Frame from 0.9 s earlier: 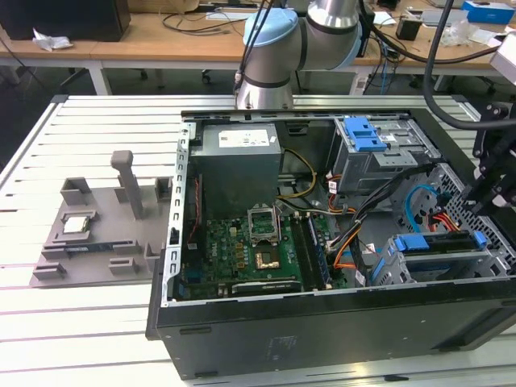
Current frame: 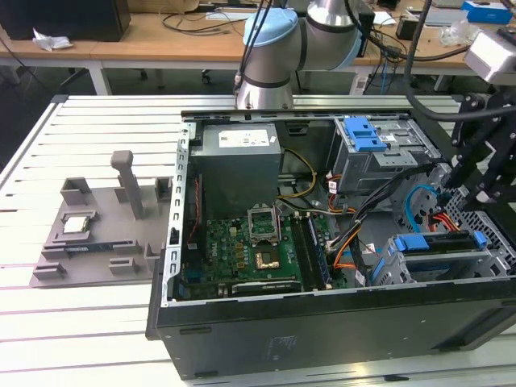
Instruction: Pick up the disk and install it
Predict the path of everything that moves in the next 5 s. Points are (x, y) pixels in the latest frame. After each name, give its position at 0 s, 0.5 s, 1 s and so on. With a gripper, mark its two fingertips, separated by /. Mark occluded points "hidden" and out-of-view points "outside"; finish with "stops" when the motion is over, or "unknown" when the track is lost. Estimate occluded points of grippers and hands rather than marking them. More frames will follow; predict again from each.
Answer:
blue SATA cable: (423, 201) (423, 201) (423, 201) (423, 203) (423, 211) (423, 214) stops
black robot gripper: (444, 187)/(463, 209) (434, 189)/(452, 211) (430, 192)/(444, 210) (435, 201)/(440, 208) (436, 216)/(441, 223) (435, 224)/(439, 231) (433, 229)/(438, 237) (433, 230)/(437, 238) (432, 232)/(437, 239) (434, 230)/(438, 238) (438, 225)/(442, 233)

